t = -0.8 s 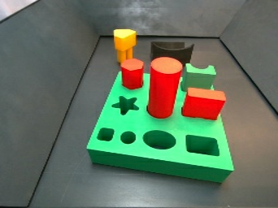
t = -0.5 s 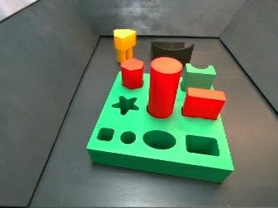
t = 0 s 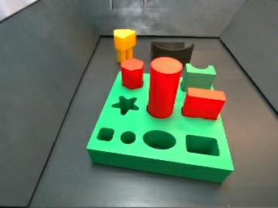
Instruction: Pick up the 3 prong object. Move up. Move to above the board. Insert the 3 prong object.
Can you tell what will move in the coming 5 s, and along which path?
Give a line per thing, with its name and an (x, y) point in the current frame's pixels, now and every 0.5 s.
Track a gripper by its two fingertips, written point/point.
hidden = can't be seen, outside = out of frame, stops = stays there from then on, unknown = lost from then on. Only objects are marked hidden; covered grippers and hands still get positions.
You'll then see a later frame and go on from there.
yellow three-prong object: (125, 45) (125, 45) (125, 45) (125, 45) (124, 45) (123, 43) (124, 39) (123, 21) (126, 7) (127, 0) hidden
gripper: (143, 13)/(115, 12) (140, 26)/(113, 25) (139, 38)/(113, 36) (138, 47)/(112, 45) (132, 46)/(120, 45) (130, 43)/(118, 42) (131, 40)/(120, 40) (131, 22)/(119, 22) outside outside outside

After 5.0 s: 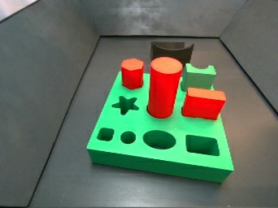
yellow three-prong object: hidden hidden hidden hidden hidden hidden (163, 13) (172, 39) (173, 57) (169, 62) (165, 64)
gripper: outside outside outside outside outside outside (178, 14)/(157, 13) (181, 39)/(162, 38) (184, 57)/(167, 57) (177, 60)/(160, 60) (175, 61)/(158, 61)

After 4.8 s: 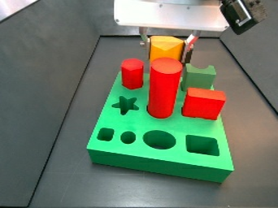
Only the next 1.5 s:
yellow three-prong object: (165, 63) (165, 67) (164, 72) (164, 75)
gripper: (174, 61)/(157, 60) (176, 65)/(160, 64) (174, 74)/(159, 74) (171, 74)/(156, 75)

